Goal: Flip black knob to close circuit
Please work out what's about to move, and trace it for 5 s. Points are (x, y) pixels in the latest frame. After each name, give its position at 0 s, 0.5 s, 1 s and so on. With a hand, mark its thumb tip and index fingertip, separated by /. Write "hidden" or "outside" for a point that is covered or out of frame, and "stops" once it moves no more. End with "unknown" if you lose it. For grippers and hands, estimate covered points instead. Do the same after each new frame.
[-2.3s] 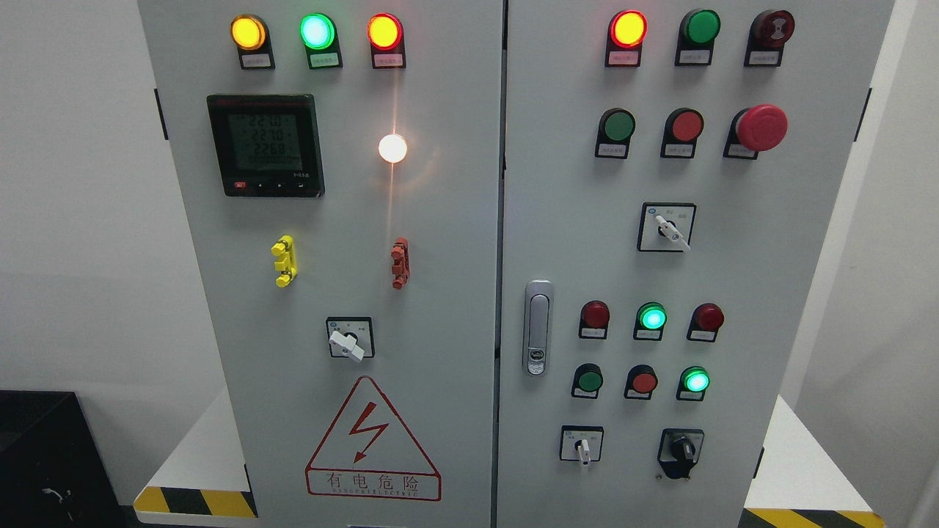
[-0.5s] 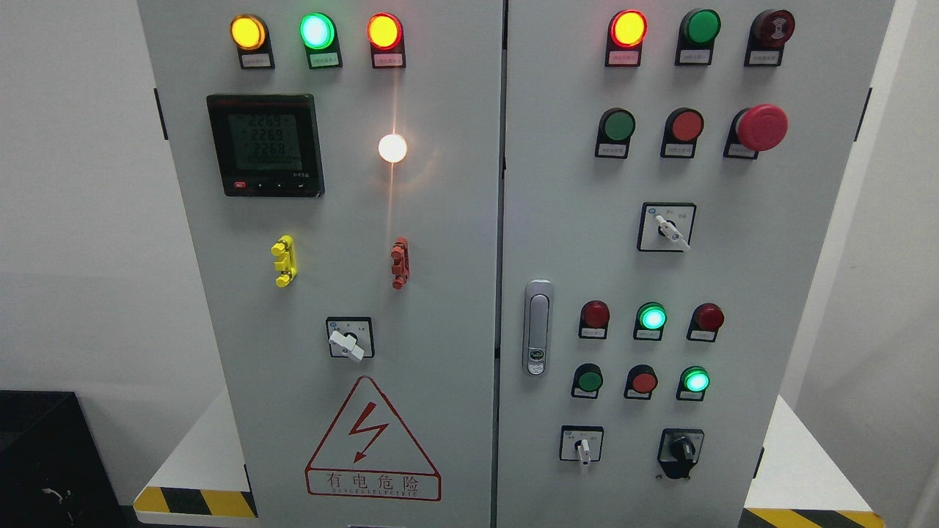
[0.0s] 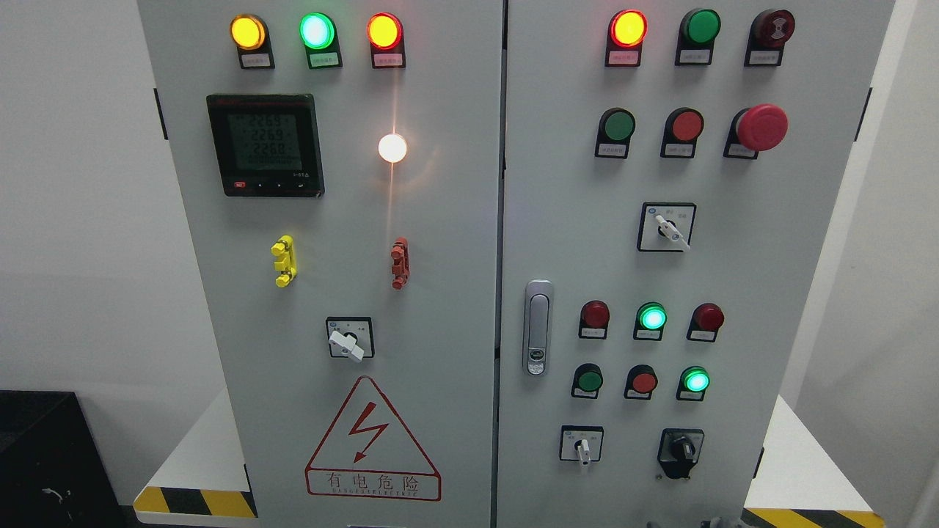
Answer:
grey robot hand: (651, 524)/(704, 525) (654, 507)/(706, 521) (657, 488)/(710, 514) (664, 476)/(717, 510) (669, 474)/(722, 509) (669, 472)/(725, 507) (671, 470)/(725, 505) (671, 469)/(727, 502) (673, 468)/(730, 502) stops

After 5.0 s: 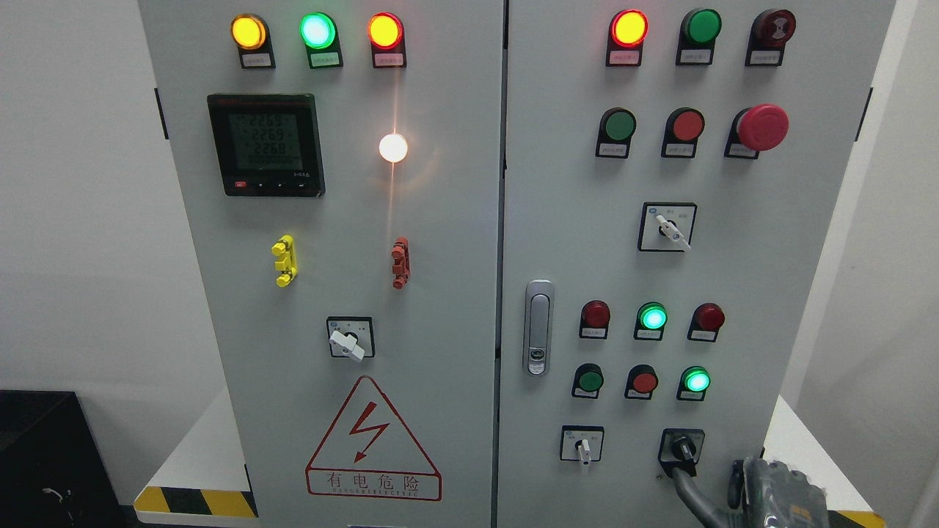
grey robot hand: (676, 469)/(735, 502) (682, 471)/(739, 502) (685, 472)/(742, 502) (688, 473)/(744, 502) (690, 473)/(746, 502) (688, 473)/(745, 501) (678, 470)/(734, 501) (667, 476)/(722, 506) (663, 496)/(713, 522) outside outside

